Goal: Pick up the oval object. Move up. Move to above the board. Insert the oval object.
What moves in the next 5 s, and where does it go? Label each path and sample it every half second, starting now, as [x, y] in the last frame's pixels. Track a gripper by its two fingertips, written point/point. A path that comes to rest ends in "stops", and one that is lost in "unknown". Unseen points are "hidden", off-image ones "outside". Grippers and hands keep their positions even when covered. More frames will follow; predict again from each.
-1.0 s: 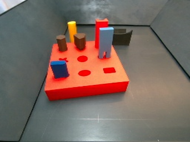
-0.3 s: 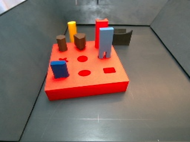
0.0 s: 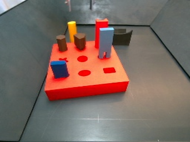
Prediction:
yellow oval peg: [73, 33] [73, 33] [73, 33] [73, 33] [73, 33] [72, 34] [71, 34] [71, 34] [70, 33] [69, 23] [67, 12]
gripper: [91, 10]/[73, 11] [81, 15]/[62, 17] [80, 19]/[62, 22] [81, 25]/[63, 28] [80, 27]/[62, 30] [79, 30]/[62, 33] [75, 31]/[67, 33] [75, 32]/[67, 33] [75, 31]/[67, 32] [73, 21]/[65, 22] [72, 9]/[63, 10]

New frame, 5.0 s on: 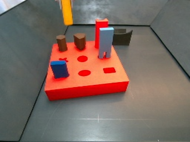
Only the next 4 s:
yellow oval peg: [67, 12] [66, 4] [67, 1] hidden hidden [88, 5] [88, 19] [86, 35] [85, 52]
gripper: [72, 9]/[63, 10] outside outside outside outside outside [100, 11]/[82, 10] [92, 35]/[77, 36] [93, 50]/[79, 51]

